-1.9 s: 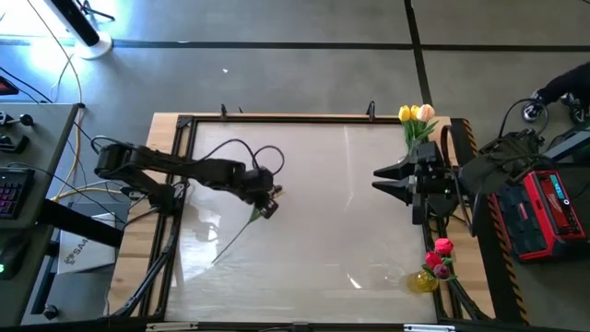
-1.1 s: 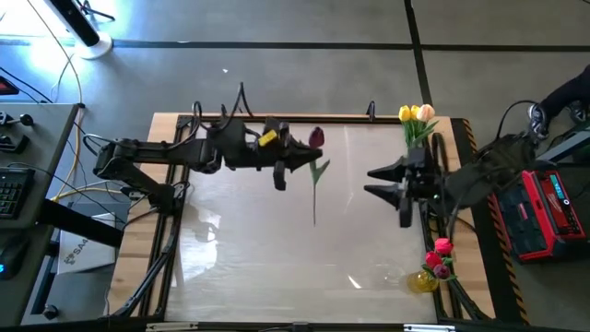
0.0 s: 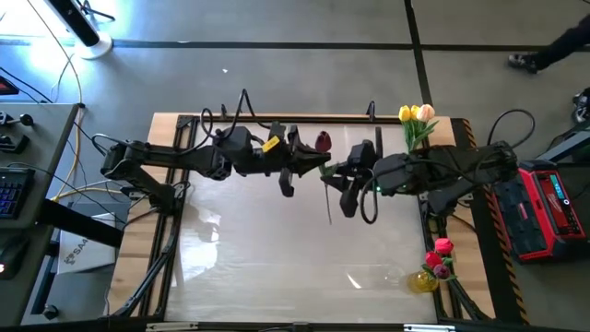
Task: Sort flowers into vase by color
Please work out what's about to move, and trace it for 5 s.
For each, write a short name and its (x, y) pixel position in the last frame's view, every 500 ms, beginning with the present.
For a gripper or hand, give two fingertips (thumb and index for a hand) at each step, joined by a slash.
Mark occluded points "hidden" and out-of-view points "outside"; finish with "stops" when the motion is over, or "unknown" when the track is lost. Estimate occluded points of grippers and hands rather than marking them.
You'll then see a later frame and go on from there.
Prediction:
dark purple tulip: (325, 162) (331, 163) (385, 147) (433, 148) (432, 193) (435, 220) (442, 242) (442, 253) (446, 251) (446, 246) (443, 251)
robot's left gripper: (330, 157)/(330, 157) (330, 159)/(330, 162) (311, 152)/(313, 159) (303, 158)/(306, 163) (298, 156)/(302, 161) (296, 153)/(300, 158) (296, 152)/(300, 156) (296, 150)/(300, 154) stops
robot's right gripper: (322, 178)/(326, 171) (332, 172)/(332, 172) (379, 161)/(379, 161) (423, 171)/(423, 171) (439, 206)/(439, 206) (439, 236)/(439, 236) (443, 254)/(443, 254) (440, 263)/(440, 263) (444, 262)/(443, 262) (445, 259)/(445, 259) (441, 263)/(441, 263)

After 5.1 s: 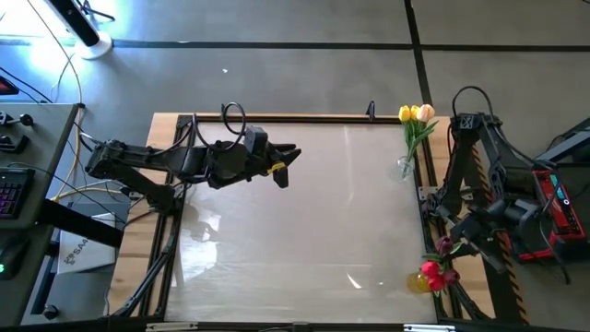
dark purple tulip: (442, 252) (445, 251) (441, 260) (445, 261) (449, 264) (446, 265) (446, 267) (444, 269) (448, 259) (451, 248) (452, 246)
robot's left gripper: (296, 146)/(300, 150) (296, 146)/(300, 150) (295, 145)/(300, 149) (295, 143)/(299, 146) (294, 147)/(299, 151) (296, 160)/(301, 165) (296, 163)/(300, 167) (296, 166)/(300, 171) (296, 171)/(300, 175) stops
robot's right gripper: (441, 261)/(441, 261) (447, 256)/(447, 256) (439, 268)/(439, 268) (445, 276)/(442, 271) (465, 284)/(458, 276) (459, 275)/(453, 266) (454, 276)/(451, 270) (451, 272)/(451, 271) (455, 261)/(455, 261) (456, 247)/(456, 247) (456, 243)/(456, 243)

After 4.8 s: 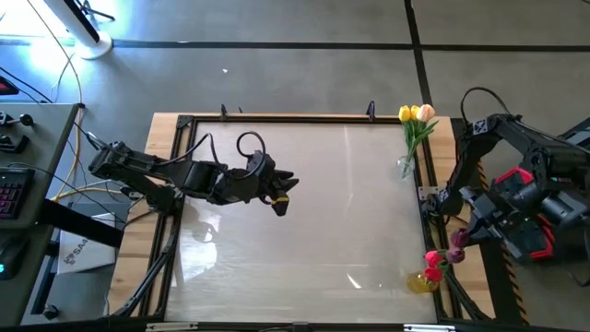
dark purple tulip: (453, 246) (451, 245) (451, 247) (455, 241) (452, 253) (452, 266) (446, 261) (442, 256) stops
robot's left gripper: (294, 175)/(298, 180) (293, 172)/(297, 177) (296, 174)/(301, 179) (298, 176)/(302, 181) (297, 177)/(302, 182) (299, 170)/(303, 174) (299, 169)/(303, 173) (289, 156)/(291, 159) (274, 141)/(274, 141) (248, 135)/(248, 135) (221, 147)/(221, 147)
robot's right gripper: (458, 245)/(458, 245) (454, 242)/(454, 242) (455, 246)/(455, 246) (459, 238)/(459, 238) (455, 249)/(455, 249) (463, 269)/(461, 265) (482, 268)/(473, 254) (447, 218)/(441, 208) (412, 170)/(412, 170) (357, 171)/(357, 171) (335, 170)/(335, 170)

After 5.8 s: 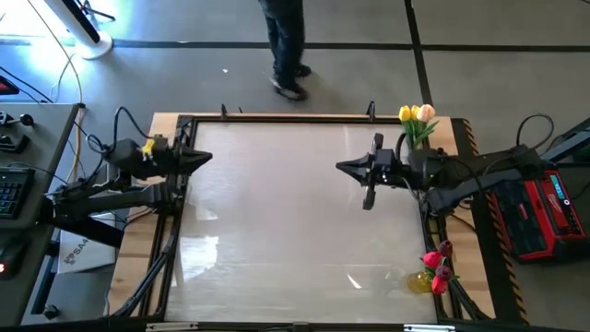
operator's hand: outside outside outside outside outside outside outside outside outside (2, 266)/(18, 265) (7, 243)/(27, 250)
robot's left gripper: (215, 157)/(215, 157) (224, 167)/(224, 167) (225, 165)/(225, 165) (224, 167)/(224, 167) (229, 173)/(229, 173) (232, 177)/(232, 177) (233, 178)/(233, 178) (232, 173)/(232, 173) stops
robot's right gripper: (337, 165)/(337, 165) (358, 166)/(358, 166) (371, 155)/(371, 155) (378, 159)/(378, 159) (379, 166)/(379, 166) (371, 177)/(371, 177) (371, 175)/(371, 175) stops

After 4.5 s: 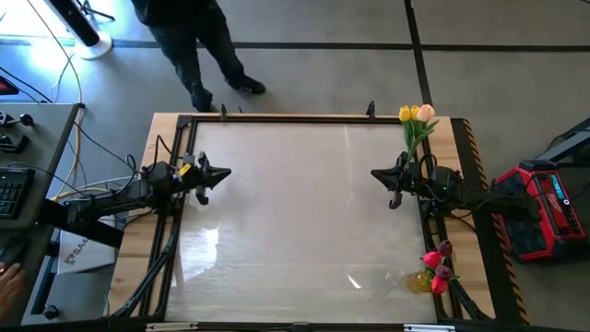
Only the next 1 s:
operator's hand: (2, 266)/(18, 265) (7, 243)/(27, 250) (6, 243)/(22, 251)

